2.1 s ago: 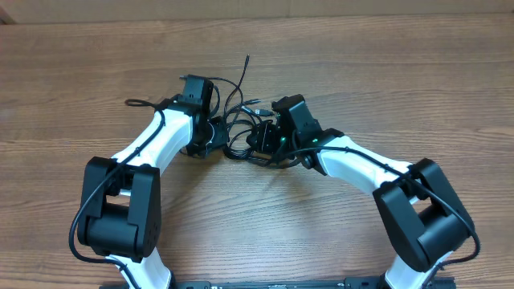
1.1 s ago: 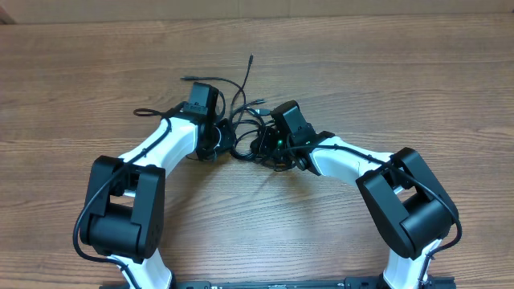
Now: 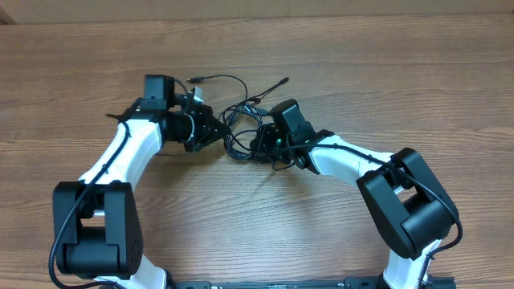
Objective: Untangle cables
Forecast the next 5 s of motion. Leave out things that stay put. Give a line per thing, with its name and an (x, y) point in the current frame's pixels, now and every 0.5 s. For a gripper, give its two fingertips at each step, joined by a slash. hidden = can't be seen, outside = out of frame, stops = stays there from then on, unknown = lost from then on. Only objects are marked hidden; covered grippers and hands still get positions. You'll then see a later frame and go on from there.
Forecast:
black cable with silver plugs: (243, 128) (242, 129) (243, 129) (243, 128) (240, 125) (239, 125) (247, 119) (253, 119) (258, 123) (263, 126) (274, 133)
black cable with black plugs: (247, 129) (245, 130) (246, 130) (246, 127) (243, 122) (243, 123) (250, 119) (256, 117) (261, 121) (268, 124) (290, 129)
robot's left gripper: (227, 130)/(227, 130) (208, 147)/(212, 143) (225, 147)/(232, 144) (230, 144)/(230, 144) (223, 130)/(223, 130) (222, 134)/(223, 134) (235, 121)/(235, 121) (236, 127)/(237, 127) (240, 129)/(240, 130) (245, 126)/(245, 126) (213, 113)/(213, 113)
robot's right gripper: (256, 145)/(256, 146) (250, 144)/(258, 148) (248, 144)/(259, 149) (245, 144)/(260, 151) (254, 140)/(266, 149) (248, 147)/(255, 154) (264, 151)/(264, 151) (280, 139)/(281, 140) (261, 144)/(266, 148) (269, 140)/(275, 143) (312, 141)/(317, 145)

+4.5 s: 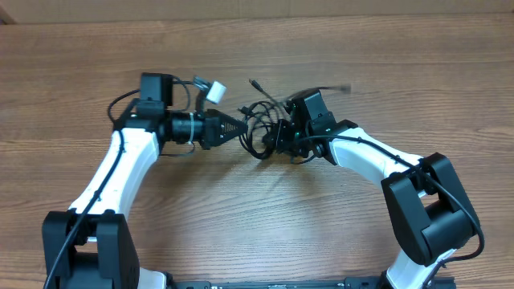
black cable with silver plugs: (262, 125) (274, 133) (285, 141) (292, 156) (292, 155) (287, 151) (267, 150) (251, 149) (252, 156) stops
black cable with black plugs: (267, 124) (288, 129) (310, 135) (316, 135) (315, 134) (308, 131) (289, 131) (271, 138) (268, 149) stops
robot's left gripper: (246, 127)/(246, 127) (215, 114)/(215, 114) (196, 126)/(196, 126) (187, 144)/(206, 138) (225, 138)/(247, 139) (243, 131)/(262, 132) (249, 129)/(269, 129) (276, 137)/(280, 136) (263, 149)/(263, 149) (244, 148)/(244, 148) (265, 157)/(278, 159)
robot's right gripper: (268, 140)/(273, 143) (307, 141)/(313, 145) (344, 136)/(351, 138) (337, 117)/(358, 121) (343, 138)/(360, 144) (345, 148)/(345, 148) (304, 141)/(304, 141) (289, 138)/(289, 138) (282, 123)/(282, 123) (291, 126)/(291, 126) (325, 146)/(328, 148)

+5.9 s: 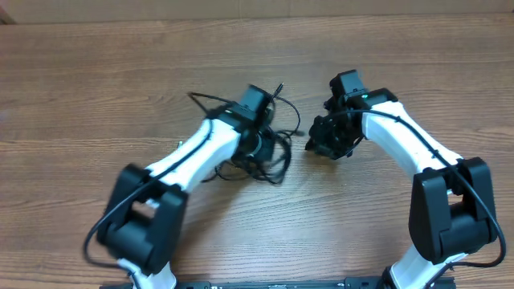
black cable with silver plugs: (247, 153) (240, 144) (230, 139) (226, 137) (227, 137) (224, 139) (224, 139) (224, 139) (225, 128) (229, 123) (229, 118)
black cable with black plugs: (262, 149) (252, 144) (242, 143) (236, 146) (234, 153) (237, 153) (237, 153) (237, 153) (236, 144) (237, 141) (235, 137)
robot's left gripper: (262, 153)/(262, 153) (198, 142)/(199, 142) (158, 148)/(158, 148) (150, 130)/(170, 120) (193, 141)/(213, 135) (253, 159)/(268, 162) (256, 169)/(263, 170) (249, 161)/(249, 161) (256, 134)/(256, 134) (259, 138)/(259, 138) (266, 115)/(266, 115)
robot's right gripper: (307, 150)/(313, 152) (285, 154)/(286, 155) (283, 152)/(283, 152) (280, 147)/(285, 150) (292, 145)/(301, 152) (323, 145)/(331, 153) (323, 145)/(331, 153) (316, 147)/(324, 154) (284, 141)/(291, 149) (281, 128)/(287, 139) (270, 118)/(278, 132)

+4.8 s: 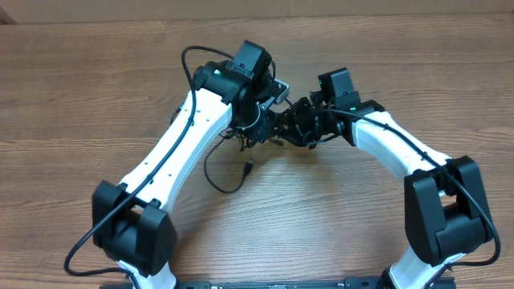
black cable with silver plugs: (231, 121) (225, 114) (220, 107) (211, 113) (214, 111) (218, 103) (205, 89) (225, 99) (234, 112) (237, 117) (237, 112)
black cable with black plugs: (237, 140) (232, 132) (227, 124) (219, 125) (220, 123) (223, 118) (209, 102) (221, 107) (226, 119) stops
robot's left gripper: (266, 132)/(266, 132) (247, 80)/(247, 80) (214, 52)/(214, 52) (194, 58)/(194, 58) (204, 57)/(204, 57) (211, 52)/(211, 52) (183, 28)/(183, 28) (202, 35)/(202, 34) (216, 59)/(217, 59) (222, 68)/(222, 68) (229, 52)/(229, 51)
robot's right gripper: (272, 123)/(278, 133) (278, 110)/(284, 120) (278, 100)/(285, 108) (264, 109)/(268, 108) (264, 112)/(267, 111) (263, 106)/(265, 108) (264, 103)/(266, 107) (273, 95)/(274, 101) (263, 110)/(260, 108) (238, 110)/(236, 104) (219, 111)/(219, 111)

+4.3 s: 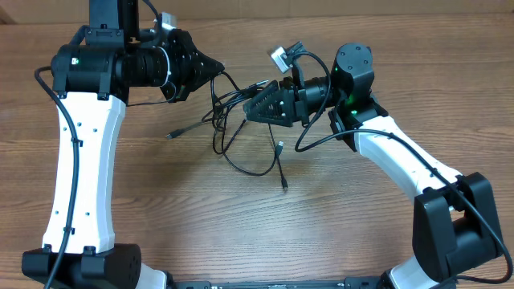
black cable with silver plugs: (237, 119) (237, 114) (237, 110) (235, 108) (228, 116) (231, 125) (236, 147) stops
black cable with black plugs: (226, 126) (226, 123) (226, 120) (225, 119) (221, 124) (226, 128) (234, 139) stops
robot's left gripper: (220, 67)/(221, 67) (230, 63)/(230, 63) (216, 46)/(216, 46) (224, 52)/(224, 52) (225, 69)/(225, 69) (227, 70)/(227, 70) (233, 98)/(235, 100) (240, 101)/(251, 107) (251, 125)/(257, 126) (266, 139)/(275, 141) (276, 158)/(277, 158)
robot's right gripper: (248, 113)/(245, 107) (222, 113)/(221, 105) (229, 103)/(229, 103) (237, 115)/(237, 116) (259, 101)/(266, 111) (259, 90)/(271, 119) (269, 92)/(283, 120) (308, 122)/(321, 137) (309, 135)/(324, 147) (313, 137)/(328, 148) (317, 138)/(334, 149)

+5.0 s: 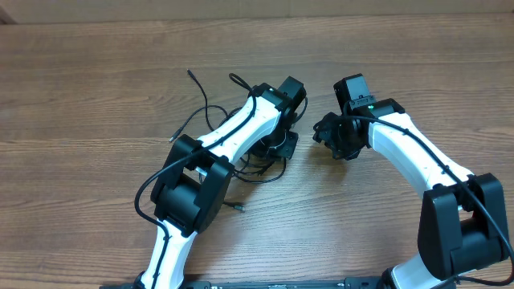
black cable with silver plugs: (236, 150) (236, 150) (237, 150) (237, 150) (237, 149) (237, 149) (237, 148) (235, 147) (236, 143) (239, 137) (238, 126)
black cable with black plugs: (233, 140) (233, 140) (233, 140) (233, 139) (233, 139) (233, 138) (233, 138) (231, 137) (233, 134) (240, 129) (230, 119)
robot's left gripper: (276, 158)/(277, 158) (274, 135)/(274, 135) (272, 150)/(278, 151) (275, 154)/(283, 157) (272, 148)/(281, 152) (272, 144)/(283, 149) (263, 148)/(270, 151) (264, 149)/(264, 149) (257, 124)/(257, 124) (258, 85)/(258, 85) outside
robot's right gripper: (317, 138)/(334, 149) (315, 136)/(337, 150) (315, 137)/(338, 151) (315, 136)/(338, 151) (315, 136)/(338, 151) (315, 136)/(338, 150) (315, 136)/(338, 150) (315, 136)/(338, 150) (297, 132)/(321, 145) (281, 107)/(291, 120) (280, 116)/(292, 127)

